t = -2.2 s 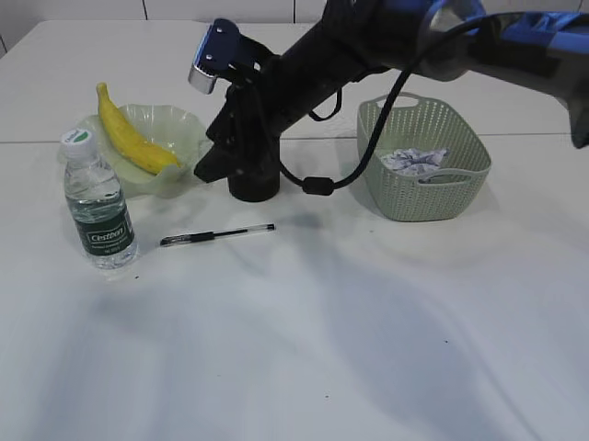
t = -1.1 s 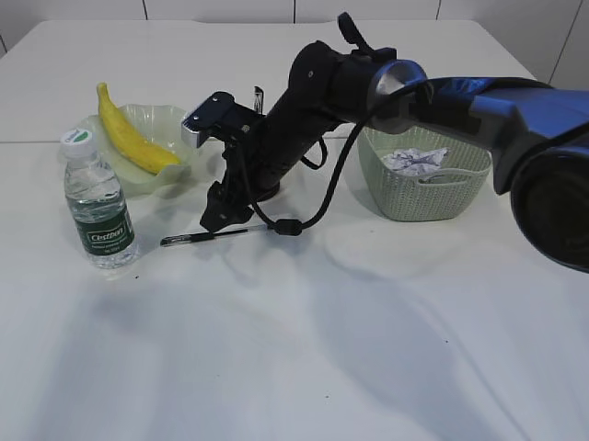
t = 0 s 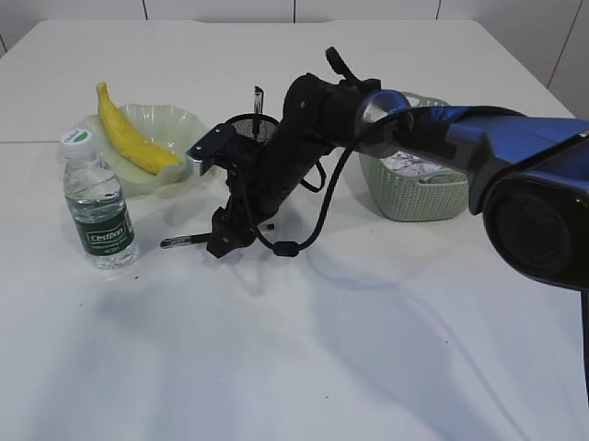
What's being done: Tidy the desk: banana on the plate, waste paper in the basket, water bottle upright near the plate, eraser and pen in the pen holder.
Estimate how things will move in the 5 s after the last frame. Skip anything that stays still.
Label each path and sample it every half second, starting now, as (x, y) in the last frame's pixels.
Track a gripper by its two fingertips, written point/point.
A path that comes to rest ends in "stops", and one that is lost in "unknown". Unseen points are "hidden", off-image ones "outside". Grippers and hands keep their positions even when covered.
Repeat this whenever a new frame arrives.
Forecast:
black and clear pen: (217, 235) (218, 241) (221, 249) (222, 252) (223, 252) (225, 253) (227, 240) (233, 210) (246, 173) (262, 114) (253, 71)
robot's right gripper: (213, 248)/(230, 224) (214, 250)/(231, 227) (222, 258)/(233, 241) (229, 263)/(236, 249) (233, 261)/(239, 250) (237, 258)/(238, 255) (238, 259)/(239, 257) (231, 237)/(232, 235) (262, 177)/(264, 175) (273, 121)/(275, 120) (272, 75)/(273, 73)

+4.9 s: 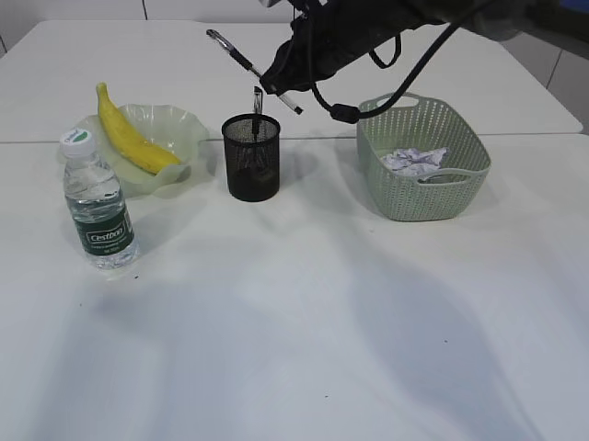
black and clear pen: (254, 72) (249, 70) (243, 68) (242, 74) (245, 79) (248, 89) (248, 96) (247, 99) (247, 99) (247, 100) (246, 107)
robot's right gripper: (270, 84)/(272, 82) (263, 60)/(265, 59) (253, 75)/(255, 74) (252, 94)/(254, 93) (255, 91)/(257, 90) (258, 105)/(260, 104) (259, 110)/(261, 109) (259, 113)/(260, 112) stops

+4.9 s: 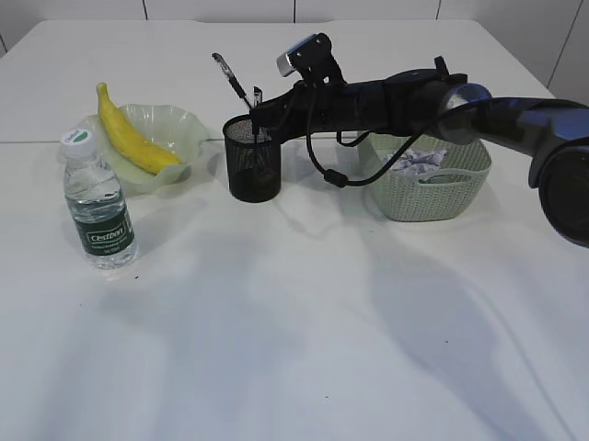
black and clear pen: (247, 100) (241, 139) (249, 141) stops
robot's right gripper: (256, 115)/(259, 112) (255, 116)/(260, 112) (255, 116)/(260, 111) (259, 82)/(265, 77) (314, 63)/(324, 61) (385, 91)/(397, 88) (412, 89)/(424, 87) (522, 24)/(536, 26) (553, 16)/(568, 19) outside outside

